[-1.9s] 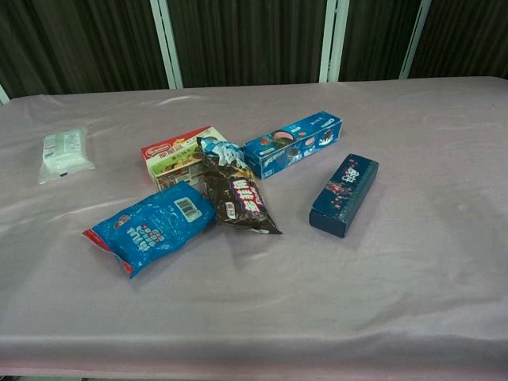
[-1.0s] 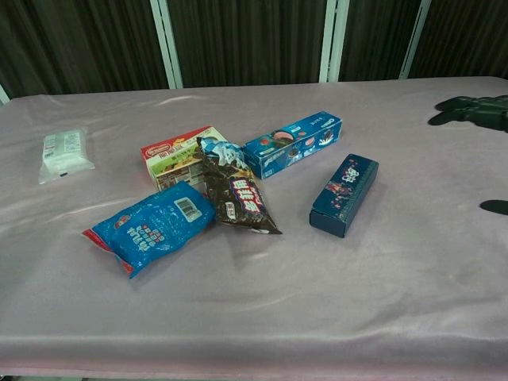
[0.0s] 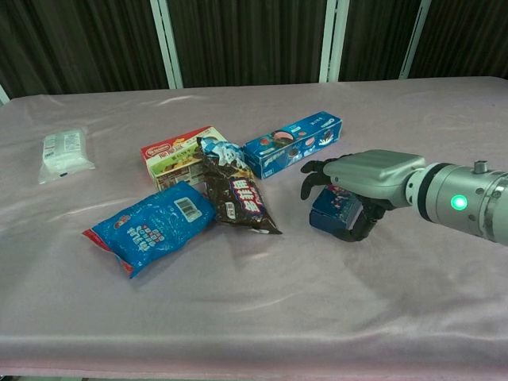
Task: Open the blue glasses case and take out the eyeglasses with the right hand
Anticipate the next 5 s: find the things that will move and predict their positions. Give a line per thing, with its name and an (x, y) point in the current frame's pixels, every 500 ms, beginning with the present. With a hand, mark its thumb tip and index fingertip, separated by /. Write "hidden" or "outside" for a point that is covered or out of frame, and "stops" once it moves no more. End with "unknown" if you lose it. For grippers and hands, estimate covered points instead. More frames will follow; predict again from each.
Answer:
dark blue glasses case: (344, 195) (358, 196) (367, 197) (367, 195) (364, 195) stops
five-fingered robot hand: (335, 233)/(304, 198) (382, 244)/(345, 208) (431, 250)/(389, 211) (463, 236)/(419, 199) (470, 212)/(425, 172) (425, 185)/(396, 156) (414, 194)/(387, 169) (404, 192)/(383, 171) (401, 189)/(379, 166) (397, 188)/(376, 168) (396, 184)/(377, 170)

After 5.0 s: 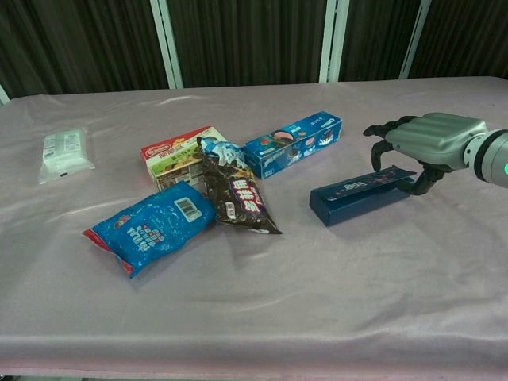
dark blue glasses case: (361, 195) (364, 195) (359, 189) (358, 190) (357, 191) (350, 194) (361, 218) (400, 237) (427, 227) stops
wire-frame eyeglasses: hidden hidden hidden hidden hidden hidden (384, 218) (406, 217) (410, 205) stops
five-fingered robot hand: (396, 184)/(377, 170) (383, 174)/(374, 168) (357, 156)/(341, 135) (363, 170)/(331, 119) (386, 216)/(344, 174) (375, 247)/(332, 205) (441, 285)/(385, 241) (498, 271)/(453, 236) (490, 227)/(452, 196) (473, 202)/(435, 164) (421, 192)/(401, 171)

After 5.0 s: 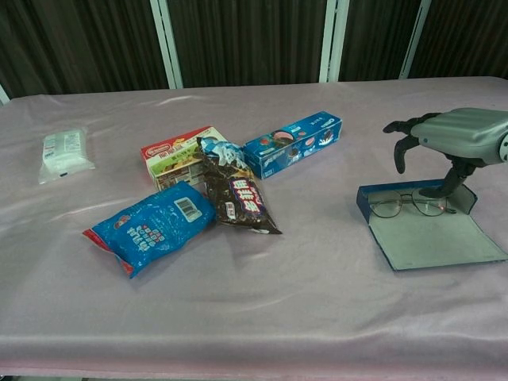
dark blue glasses case: (428, 224) (428, 224) (429, 226) (430, 226) (415, 211) (417, 205) (425, 198) (459, 174) (463, 178) stops
wire-frame eyeglasses: (409, 203) (409, 203) (410, 205) (411, 205) (396, 189) (410, 200) (424, 247) (425, 255) stops
five-fingered robot hand: (421, 192)/(401, 171) (420, 192)/(407, 180) (419, 193)/(409, 184) (418, 193)/(410, 184) (403, 175)/(395, 165) (408, 167)/(400, 157) (421, 162)/(414, 151) (452, 145)/(444, 130) (439, 162)/(416, 127) (441, 211)/(416, 180) (439, 251)/(425, 237)

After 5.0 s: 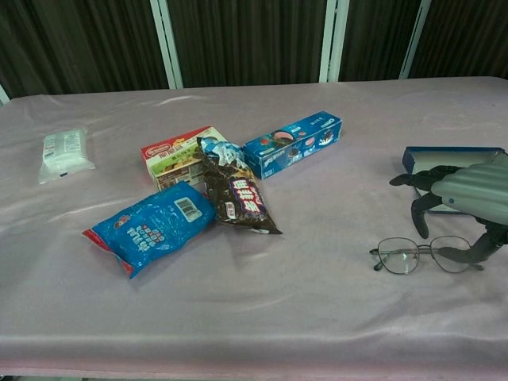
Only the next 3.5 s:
wire-frame eyeglasses: (425, 255) (426, 255) (432, 260) (368, 245) (310, 245) (281, 257) stops
five-fingered robot hand: (439, 251)/(425, 237) (429, 254)/(422, 248) (429, 255)/(426, 250) (365, 243)/(364, 239) (308, 239)/(301, 232) (304, 238)/(275, 210) (375, 214)/(323, 141) outside

